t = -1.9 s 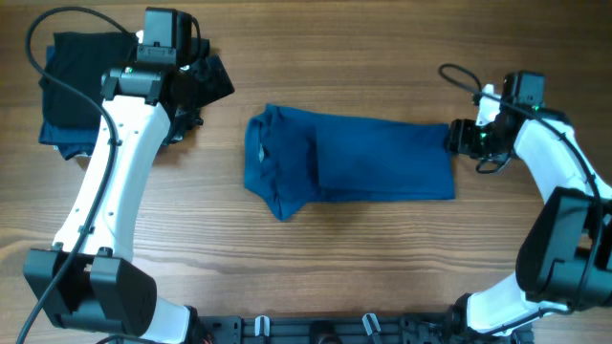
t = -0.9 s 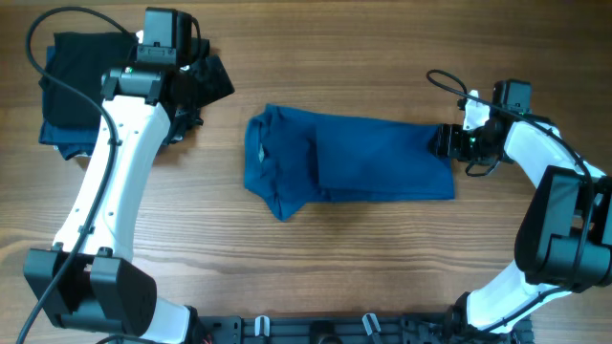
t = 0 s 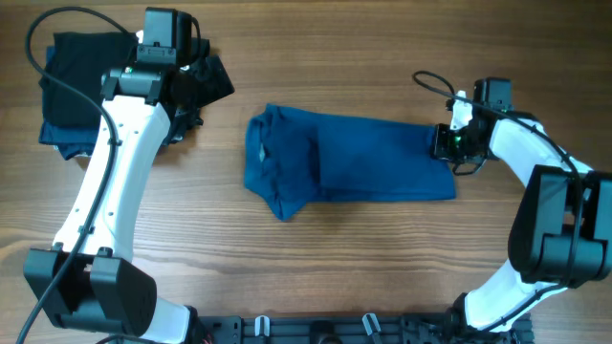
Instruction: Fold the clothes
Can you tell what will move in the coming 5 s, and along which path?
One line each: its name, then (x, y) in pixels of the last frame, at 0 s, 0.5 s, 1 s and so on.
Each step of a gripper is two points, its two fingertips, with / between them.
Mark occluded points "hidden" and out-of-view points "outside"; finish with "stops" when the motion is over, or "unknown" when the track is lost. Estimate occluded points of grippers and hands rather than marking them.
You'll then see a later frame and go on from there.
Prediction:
blue t-shirt: (346, 160) (404, 153) stops
robot's left gripper: (173, 103)/(220, 83) (174, 103)/(220, 83) (174, 85)/(220, 64) (276, 76)/(276, 76) (404, 131)/(404, 131) (403, 132)/(403, 132) (395, 120)/(395, 120) (400, 168)/(400, 168) (408, 165)/(408, 165) (404, 185)/(404, 185) (403, 125)/(403, 125)
robot's right gripper: (435, 152)/(436, 152) (489, 132)/(491, 132) stops

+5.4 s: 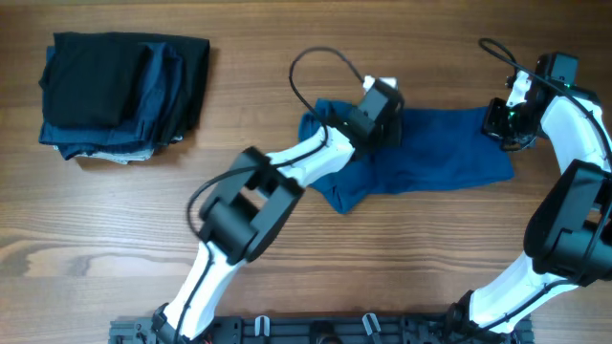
blue t-shirt: (404, 153) (405, 152) (407, 152) (407, 152) (407, 152) (408, 151) (414, 148) (421, 140) (401, 141) (369, 150) (347, 167)
robot's left gripper: (395, 126)/(395, 126) (388, 112)/(388, 112) (282, 87)/(282, 87) (262, 95)/(262, 95) (263, 98)/(264, 97) (262, 99)/(264, 99) (261, 95)/(266, 94) (225, 89)/(232, 87) (210, 94)/(217, 91) stops
robot's right gripper: (485, 130)/(487, 130) (484, 127)/(485, 127) (492, 126)/(498, 128) (487, 129)/(502, 134) (491, 140)/(516, 150) (493, 145)/(493, 145) (506, 129)/(507, 129) (510, 102)/(511, 102) (434, 95)/(435, 95) (368, 112)/(369, 112) (337, 145)/(338, 144)

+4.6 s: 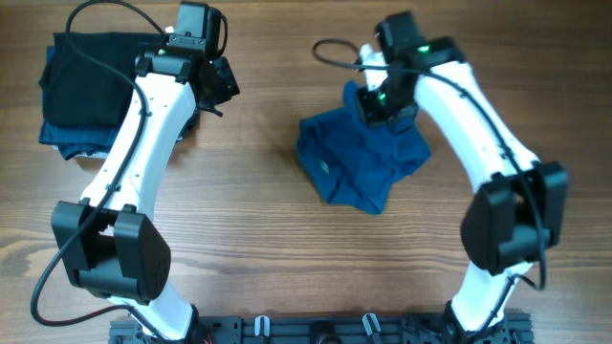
blue t-shirt: (362, 153) (343, 170) (340, 180) (340, 178) (350, 172) (400, 152) (421, 143) (419, 143) (403, 146) (391, 148) (387, 150)
robot's left gripper: (210, 94)/(218, 91) (204, 92)/(210, 89) (204, 93)/(206, 92) (252, 122)/(252, 122) (267, 137)/(267, 137) (265, 136)/(265, 136) (310, 126)/(310, 126) (340, 146)/(340, 146) stops
robot's right gripper: (359, 123)/(361, 123) (334, 148)/(335, 148) (330, 178)/(331, 177) (329, 175)/(330, 174) (345, 161)/(346, 161) (407, 138)/(408, 138) (431, 118)/(432, 118) (435, 120)/(436, 121) (405, 123)/(406, 123) (370, 133)/(371, 133) (363, 134)/(364, 134)

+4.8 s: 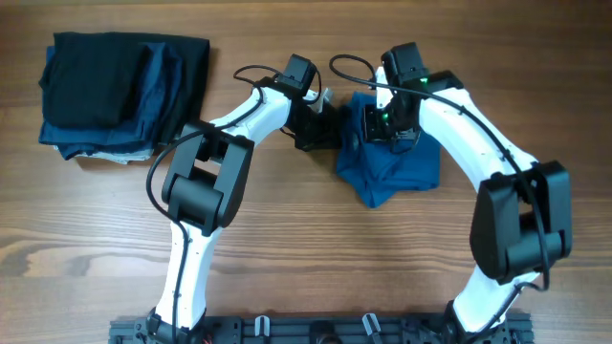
robot's left gripper: (345, 146)/(345, 146) (344, 146)/(344, 146) (344, 147)/(344, 147) (304, 122)/(305, 122) (356, 133)/(362, 133) (358, 162)/(358, 162) (359, 137)/(359, 137) (357, 94)/(362, 95) (355, 111)/(359, 112) (359, 103)/(361, 103) (354, 99)/(360, 100)
robot's right gripper: (365, 134)/(366, 134) (358, 133)/(363, 134) (339, 134)/(366, 136) (392, 105)/(396, 106) (415, 97)/(415, 97) (406, 113)/(406, 113) (414, 102)/(414, 102) (423, 130)/(423, 130) (404, 184)/(405, 184) (402, 184)/(402, 184) (429, 111)/(432, 112)

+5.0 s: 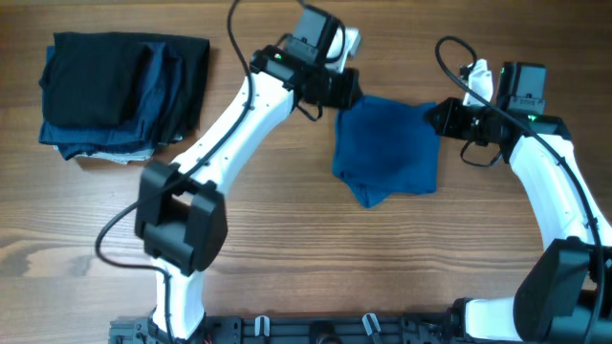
robot's left gripper: (354, 99)/(360, 100) (344, 163)/(348, 163) (343, 170)/(343, 170) (366, 170)/(367, 170) (359, 199)/(359, 199) (375, 146)/(375, 146) (362, 176)/(362, 176) (358, 175)/(358, 175) (384, 174)/(384, 174) (381, 198)/(381, 198) (359, 152)/(359, 152)

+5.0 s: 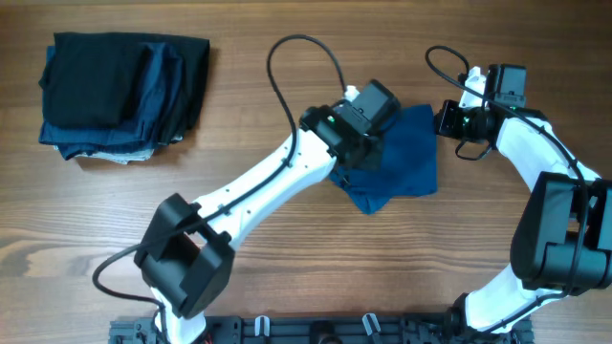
blue t-shirt: (385, 154) (385, 154) (385, 154) (385, 154) (385, 154) (387, 154) (389, 155) (390, 156) (391, 156) (392, 156) (359, 127)
robot's left gripper: (359, 152)/(359, 152) (339, 183)/(339, 183) (308, 145)/(351, 145) (315, 144)/(357, 142) (324, 146)/(364, 149) (333, 147)/(361, 151) (327, 150)/(368, 156) (340, 157)/(381, 161) (349, 158)/(369, 159) (357, 158)/(359, 158) (351, 110)/(353, 110)
robot's right gripper: (435, 120)/(437, 120) (435, 120)/(437, 120) (434, 119)/(439, 121) (430, 118)/(444, 122) (430, 119)/(444, 122) (429, 119)/(444, 122) (430, 119)/(444, 122) (430, 119)/(444, 122) (430, 119)/(444, 122) (436, 115)/(453, 122) (475, 98)/(511, 120)

